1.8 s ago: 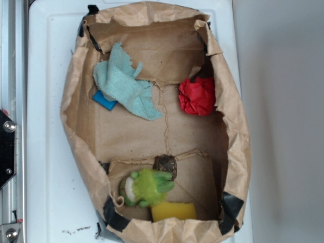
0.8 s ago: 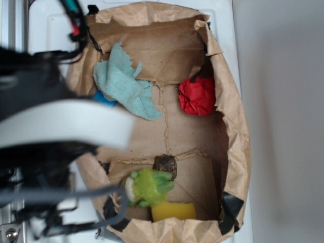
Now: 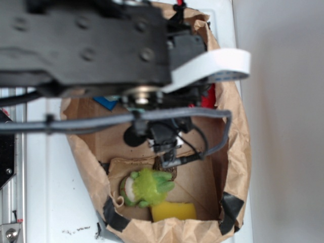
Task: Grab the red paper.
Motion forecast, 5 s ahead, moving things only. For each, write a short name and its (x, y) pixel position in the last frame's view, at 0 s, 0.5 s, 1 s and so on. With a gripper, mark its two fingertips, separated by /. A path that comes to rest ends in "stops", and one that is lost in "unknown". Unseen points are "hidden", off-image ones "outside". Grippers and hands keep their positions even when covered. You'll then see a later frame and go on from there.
crumpled red paper: (197, 96) (197, 96) (197, 96) (197, 96) (197, 96) (197, 96) (197, 96) (198, 97) (198, 98) (201, 102) (208, 109)
black robot gripper: (162, 134)/(162, 70) (165, 132)/(165, 69) (177, 130)/(177, 70) (179, 128)/(178, 73) (169, 132)/(167, 77) (166, 135)/(163, 78) (166, 133)/(162, 78) (189, 129)/(185, 76) (211, 127)/(209, 74) (214, 126)/(212, 78) (219, 126)/(217, 89)

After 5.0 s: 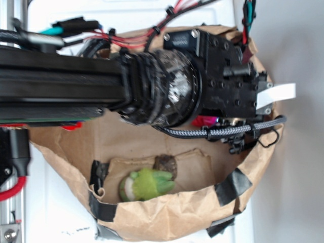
crumpled red paper: (208, 109) (192, 117) (167, 124) (172, 123) (176, 123) (177, 122) (179, 121) (179, 121) hidden hidden hidden
black robot gripper: (219, 126)/(217, 89) (205, 131)/(202, 99) (190, 139)/(185, 99) (183, 136)/(180, 97) (176, 134)/(176, 95) (174, 133)/(173, 89) (171, 137)/(168, 87) (167, 146)/(165, 93) (168, 150)/(166, 96) (170, 152)/(167, 99) (169, 150)/(169, 102)

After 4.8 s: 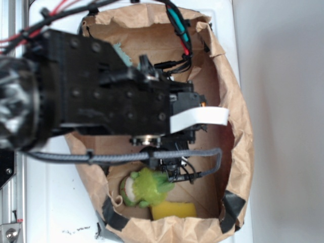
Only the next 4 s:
crumpled red paper: hidden hidden hidden (177, 128) (176, 130) (168, 140) (165, 134) (164, 115) (147, 100)
green plush toy: (146, 188) (146, 189) (145, 191) (144, 192) (142, 194) stops
black robot gripper: (170, 151)/(168, 100) (169, 149)/(169, 106) (169, 148)/(171, 111) (168, 146)/(171, 116) (167, 144)/(171, 119) (161, 154)/(164, 129) (166, 149)/(167, 122) (178, 131)/(177, 102) (163, 117)/(161, 87)

